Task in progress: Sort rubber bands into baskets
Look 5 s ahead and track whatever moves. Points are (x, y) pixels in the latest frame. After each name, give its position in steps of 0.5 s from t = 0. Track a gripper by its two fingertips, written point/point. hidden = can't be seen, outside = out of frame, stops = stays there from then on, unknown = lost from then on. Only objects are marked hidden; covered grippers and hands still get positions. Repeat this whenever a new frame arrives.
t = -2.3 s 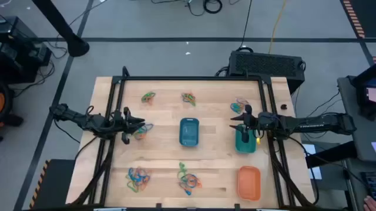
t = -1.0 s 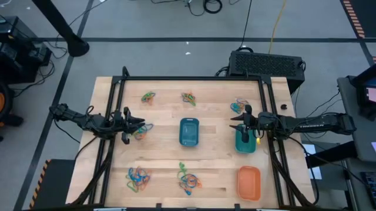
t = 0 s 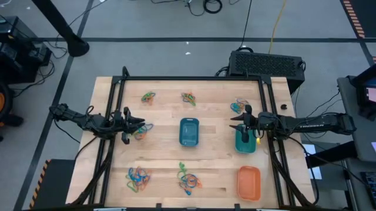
robot's left gripper: (145, 121)/(145, 124) (145, 121)/(145, 124) (145, 121)/(145, 124) (135, 106)/(134, 108) (131, 97)/(132, 100) (152, 95)/(154, 98) (148, 114)/(150, 116) (150, 108)/(152, 111) (153, 108)/(154, 111) stops
robot's right gripper: (229, 125)/(230, 119) (228, 117)/(229, 112) (225, 99)/(227, 94) (211, 98)/(213, 91) (195, 100)/(198, 94) (217, 101)/(219, 95) (199, 101)/(201, 96) (218, 102)/(222, 97) (236, 94)/(240, 91) (236, 101)/(241, 99) (235, 101)/(239, 100)

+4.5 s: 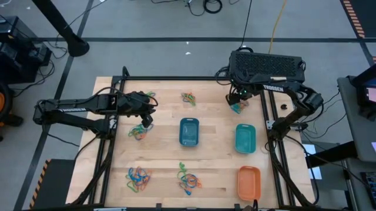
thin blue rubber band: (241, 102) (241, 101) (240, 100) (239, 97) (219, 106) (201, 115) (194, 124) (187, 132) (188, 137) stops
robot's left gripper: (154, 107)/(156, 110) (154, 107)/(156, 110) (154, 107)/(156, 110) (154, 107)/(156, 109) (159, 104)/(161, 108) (162, 108)/(163, 111) (165, 115)/(165, 118) (165, 118)/(165, 121) (165, 117)/(165, 120) (164, 128)/(164, 131) (164, 142)/(163, 146)
robot's right gripper: (236, 101)/(241, 99) (235, 101)/(239, 100) (235, 101)/(236, 100) (235, 89)/(235, 89) (215, 96)/(215, 96) (196, 116)/(196, 116) (184, 130)/(184, 130) (186, 130)/(188, 127) (187, 144)/(188, 140) (190, 165)/(189, 160) (187, 183)/(186, 177)

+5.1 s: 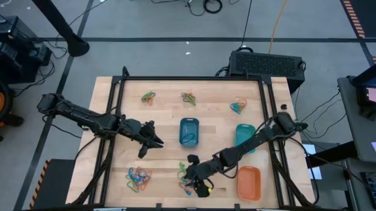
blue rubber band: (186, 189) (186, 189) (186, 189) (186, 189) (186, 189) (186, 189) (185, 190) (185, 191) (185, 190) (181, 191) (178, 196)
robot's right gripper: (185, 185)/(184, 179) (185, 185)/(183, 179) (191, 197)/(188, 191) (192, 196)/(189, 190) (190, 196)/(188, 190) (188, 195)/(186, 190) (186, 194)/(186, 193) (183, 194)/(183, 194) (185, 194)/(185, 193) (181, 187)/(181, 187) (185, 197)/(184, 193)

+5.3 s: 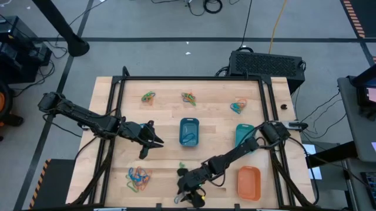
blue rubber band: (177, 199) (179, 198) (179, 199) (175, 193) (179, 172) (185, 140) (186, 138) (187, 135) (187, 133) hidden hidden
robot's left gripper: (164, 143)/(163, 146) (163, 144)/(163, 148) (163, 144)/(163, 148) (163, 144)/(163, 148) (163, 145)/(162, 149) (163, 145)/(162, 148) (151, 133)/(153, 135) (144, 130)/(146, 132) (145, 127)/(147, 130) (148, 127)/(149, 130) (150, 130)/(152, 132)
robot's right gripper: (180, 201)/(177, 194) (178, 200)/(176, 194) (181, 194)/(180, 192) (177, 191)/(176, 191) (182, 165)/(182, 165) (187, 137)/(187, 137) (189, 130)/(189, 130) (187, 127)/(188, 124) (177, 128)/(178, 125) (176, 137)/(177, 133) (179, 139)/(180, 136)

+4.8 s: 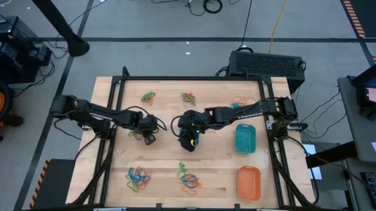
thin blue rubber band: hidden hidden hidden (147, 127) hidden hidden (159, 127) (164, 129) (166, 128) hidden hidden
robot's left gripper: (150, 129)/(151, 132) (151, 129)/(151, 129) (153, 126)/(154, 126) (146, 123)/(148, 125) (148, 123)/(151, 126) (150, 126)/(150, 126) (159, 124)/(159, 124) (168, 125)/(168, 125) (170, 123)/(170, 123) stops
robot's right gripper: (179, 139)/(180, 136) (180, 140)/(181, 136) (180, 140)/(181, 136) (177, 139)/(179, 135) (178, 141)/(179, 138) (178, 142)/(179, 138) (178, 143)/(179, 139) (171, 132)/(173, 128) (170, 130)/(173, 123) (170, 128)/(173, 123) (174, 127)/(174, 127)

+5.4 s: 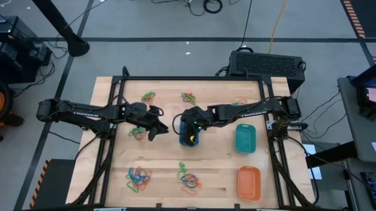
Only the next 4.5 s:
thick blue rubber band: (135, 175) (135, 175) (135, 175) (135, 175) (135, 175) (135, 175) hidden hidden (141, 173) (153, 158)
robot's left gripper: (168, 129)/(168, 132) (155, 131)/(156, 135) (155, 133)/(156, 137) (152, 148)/(152, 151) (136, 168)/(137, 172) (135, 172)/(136, 176) (136, 172)/(138, 176) (135, 173)/(136, 177) (139, 173)/(139, 173) (152, 157)/(152, 157)
robot's right gripper: (183, 129)/(183, 129) (187, 134)/(187, 133) (188, 132)/(189, 131) (186, 140)/(187, 136) (181, 146)/(182, 142) (181, 146)/(181, 142) (181, 146)/(181, 142) (181, 146)/(181, 142) (180, 145)/(181, 141) (171, 145)/(171, 140)

